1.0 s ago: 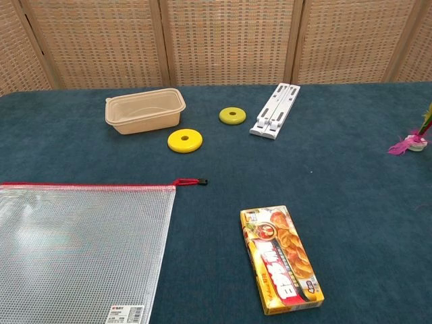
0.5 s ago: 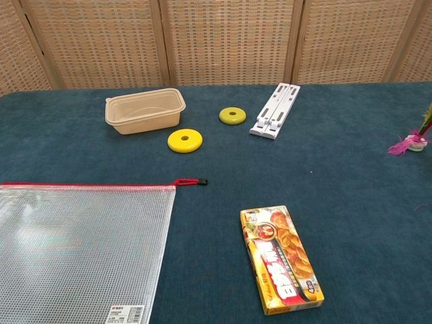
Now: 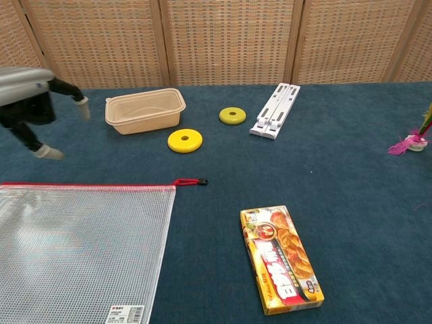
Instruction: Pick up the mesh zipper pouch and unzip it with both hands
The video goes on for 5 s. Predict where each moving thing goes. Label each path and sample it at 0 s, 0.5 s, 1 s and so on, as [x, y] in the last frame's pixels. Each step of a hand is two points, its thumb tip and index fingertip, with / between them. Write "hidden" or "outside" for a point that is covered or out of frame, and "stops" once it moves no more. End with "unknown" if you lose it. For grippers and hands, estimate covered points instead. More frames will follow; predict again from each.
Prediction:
mesh pouch with red zipper: [59, 258] [59, 258] [59, 258] [59, 258] [59, 258] [59, 258] [91, 240] [151, 204] [187, 188] [201, 184] [209, 180]
left hand: [62, 157]/[87, 118] [164, 167]/[177, 149] [191, 178]/[199, 167] [192, 186]/[199, 175] [191, 186]/[194, 179] [193, 178]/[194, 173] [204, 137]/[206, 133] [234, 75]/[235, 70] [259, 50]/[259, 44] [270, 45]/[269, 38] [273, 45]/[272, 38]
right hand: outside outside outside outside outside outside outside [431, 96]/[408, 72] [357, 109]/[334, 86] [295, 110]/[283, 92] [267, 107]/[266, 94]

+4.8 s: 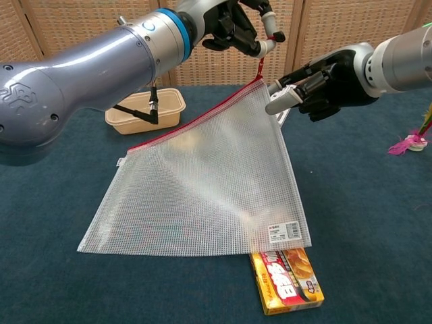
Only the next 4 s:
mesh pouch with red zipper: [205, 182] [213, 177] [225, 172] [245, 165] [253, 145] [260, 110] [266, 92] [266, 98] [253, 129]
left hand: [273, 44]/[272, 37] [273, 46]/[272, 40] [266, 51]/[265, 44] [235, 61]/[234, 54] [211, 66]/[209, 60] [167, 66]/[166, 60] [134, 67]/[132, 61] [118, 73]/[119, 59] [117, 80]/[126, 37]
right hand: [267, 110]/[265, 94] [268, 103]/[267, 93] [270, 95]/[270, 90] [274, 80]/[276, 75] [277, 49]/[280, 46] [307, 17]/[310, 14] [334, 6]/[337, 3] [347, 12]/[349, 7] [344, 24]/[342, 15]

